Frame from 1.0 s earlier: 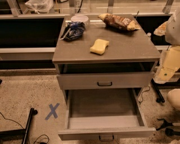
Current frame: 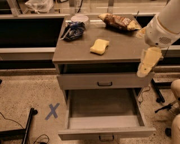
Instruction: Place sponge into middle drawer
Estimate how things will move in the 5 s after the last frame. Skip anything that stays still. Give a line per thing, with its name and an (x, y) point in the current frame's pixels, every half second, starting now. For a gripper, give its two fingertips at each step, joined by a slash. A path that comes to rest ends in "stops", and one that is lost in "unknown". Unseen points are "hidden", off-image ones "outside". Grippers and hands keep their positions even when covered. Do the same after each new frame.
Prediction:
yellow sponge: (99, 46) (99, 46) (99, 46) (99, 46) (99, 46) (99, 47) (96, 47) (98, 44) (109, 44) (124, 60) (134, 76)
robot gripper: (141, 75)/(137, 35) (128, 60)/(126, 28) (118, 53)/(120, 27) (111, 54)/(114, 30) (103, 55)/(109, 34) (98, 55)/(104, 37) (97, 55)/(101, 42) (99, 53)/(102, 39) (112, 54)/(113, 36) (128, 72)/(126, 50) (138, 88)/(137, 66)

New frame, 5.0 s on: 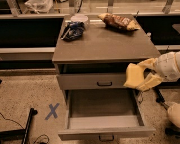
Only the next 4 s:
yellow sponge: (134, 76) (133, 83) (131, 93) (127, 103) (123, 113) (114, 111) (109, 108) (107, 106) (106, 104)
robot gripper: (138, 88)/(137, 66) (137, 94)/(136, 73) (134, 103)/(133, 83) (130, 112)/(129, 94) (126, 122)/(125, 105) (117, 119)/(117, 104) (111, 116)/(112, 102) (108, 114)/(110, 101) (107, 113)/(111, 98)

